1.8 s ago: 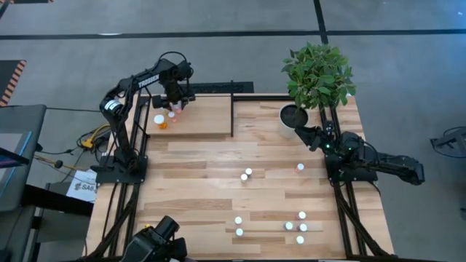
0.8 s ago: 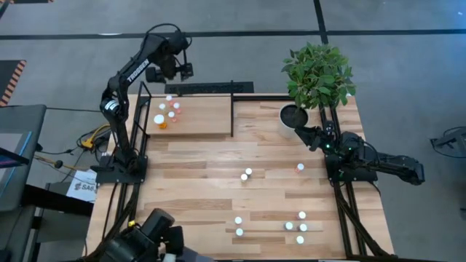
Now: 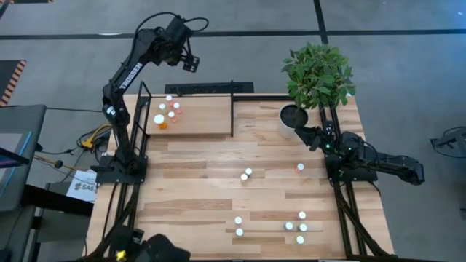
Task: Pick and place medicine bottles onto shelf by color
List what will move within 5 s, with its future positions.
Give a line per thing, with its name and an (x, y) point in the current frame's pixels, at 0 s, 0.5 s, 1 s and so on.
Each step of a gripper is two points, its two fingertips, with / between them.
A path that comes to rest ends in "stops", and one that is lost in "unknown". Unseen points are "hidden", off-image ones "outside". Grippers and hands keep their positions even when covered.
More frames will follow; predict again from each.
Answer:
robot's left gripper: (171, 57)/(186, 62) (160, 59)/(176, 68) (162, 90)/(175, 98) (167, 109)/(175, 116) (167, 119)/(173, 124) (168, 128)/(175, 132) stops
robot's right gripper: (294, 129)/(296, 126) (294, 129)/(296, 126) (294, 129)/(296, 126) (294, 129)/(296, 126) (294, 129)/(296, 126) (294, 129)/(296, 126) (294, 129)/(296, 126) (296, 128)/(296, 126) (301, 131)/(296, 128) (299, 138)/(300, 137) (298, 147)/(309, 149)

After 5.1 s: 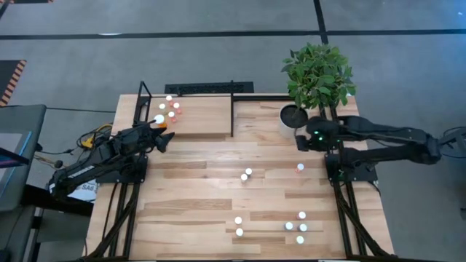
robot's right gripper: (296, 149)/(308, 150) (292, 161)/(306, 162) (293, 167)/(307, 171) (292, 167)/(306, 170) (290, 167)/(303, 169) (290, 168)/(303, 170) (292, 167)/(300, 168) (290, 167)/(296, 168) (276, 155)/(282, 154) (256, 151)/(262, 149) (240, 152)/(245, 150)

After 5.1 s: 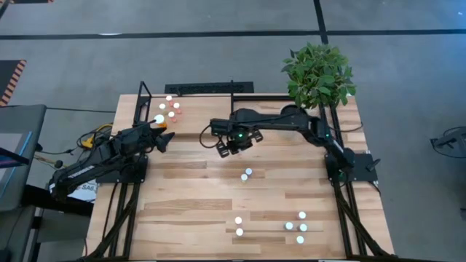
robot's right gripper: (237, 153)/(242, 151) (227, 159)/(233, 157) (225, 158)/(231, 155) (226, 159)/(231, 157) (227, 163)/(232, 160) (224, 163)/(232, 159) (223, 160)/(238, 154) (232, 157)/(249, 154) (242, 170)/(260, 167) (239, 174)/(256, 173) (234, 179)/(252, 180)

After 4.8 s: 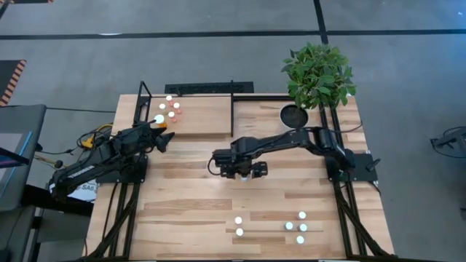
green bottle with white cap: (244, 179) (244, 179) (244, 179) (243, 178) (239, 178) (237, 173) (236, 164) stops
robot's right gripper: (236, 178)/(253, 178) (233, 176)/(250, 177) (237, 176)/(247, 177) (239, 178)/(245, 178) (234, 179)/(240, 179) (232, 173)/(238, 173) (233, 164)/(238, 163) (233, 160)/(239, 159) (231, 162)/(239, 160) (229, 161)/(241, 158) (236, 156)/(249, 153)

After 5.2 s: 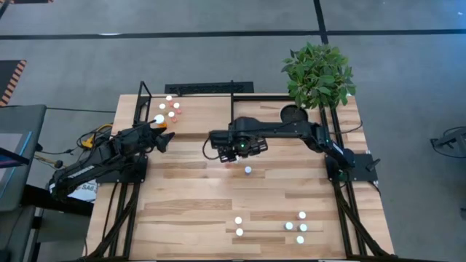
red bottle with white cap: (238, 221) (238, 221) hidden hidden hidden hidden hidden hidden hidden (226, 178) (224, 176)
robot's right gripper: (237, 158)/(251, 155) (240, 181)/(255, 181) (248, 213)/(264, 211) (235, 220)/(251, 220) (231, 223)/(247, 222) (230, 221)/(247, 219) (233, 221)/(242, 220) (234, 219)/(241, 219) (227, 201)/(234, 200) (223, 179)/(229, 179) (221, 173)/(228, 174)

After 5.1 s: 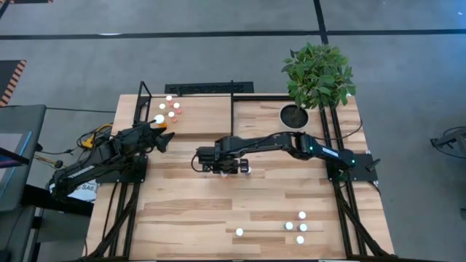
robot's right gripper: (220, 173)/(229, 174) (218, 181)/(231, 182) (236, 205)/(250, 204) (238, 229)/(252, 225) (237, 235)/(251, 230) (234, 235)/(247, 229) (235, 233)/(247, 227) (236, 235)/(246, 230) (238, 231)/(244, 228) (233, 202)/(239, 200) (231, 182)/(237, 181)

